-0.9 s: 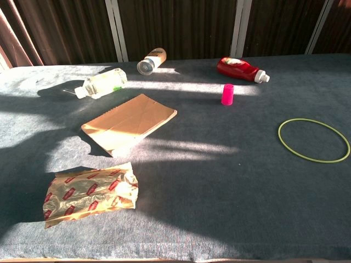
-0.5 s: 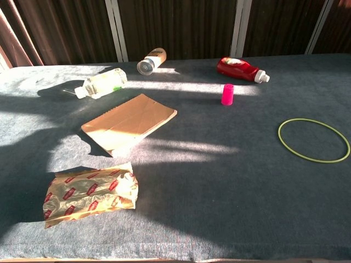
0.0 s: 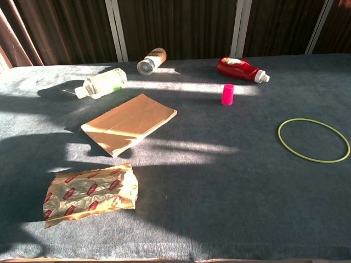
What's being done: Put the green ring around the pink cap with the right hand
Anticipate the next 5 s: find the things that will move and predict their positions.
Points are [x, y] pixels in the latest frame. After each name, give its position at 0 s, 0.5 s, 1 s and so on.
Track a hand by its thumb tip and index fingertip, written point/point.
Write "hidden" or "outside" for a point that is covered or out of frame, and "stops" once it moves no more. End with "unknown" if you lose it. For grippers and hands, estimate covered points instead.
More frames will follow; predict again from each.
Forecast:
green ring: [314, 140] [314, 140] [314, 140] [314, 140] [314, 140] [322, 131] [291, 100] [250, 84] [224, 91] [218, 104] [218, 106]
right robot hand: outside [343, 158]/[333, 148] [340, 159]/[330, 150] [337, 163]/[327, 154] [337, 163]/[333, 158] [337, 155]/[336, 150] [302, 122]/[302, 118] [258, 104]/[258, 100] [230, 110]/[228, 101] [227, 117]/[219, 94] [261, 101]/[246, 65]

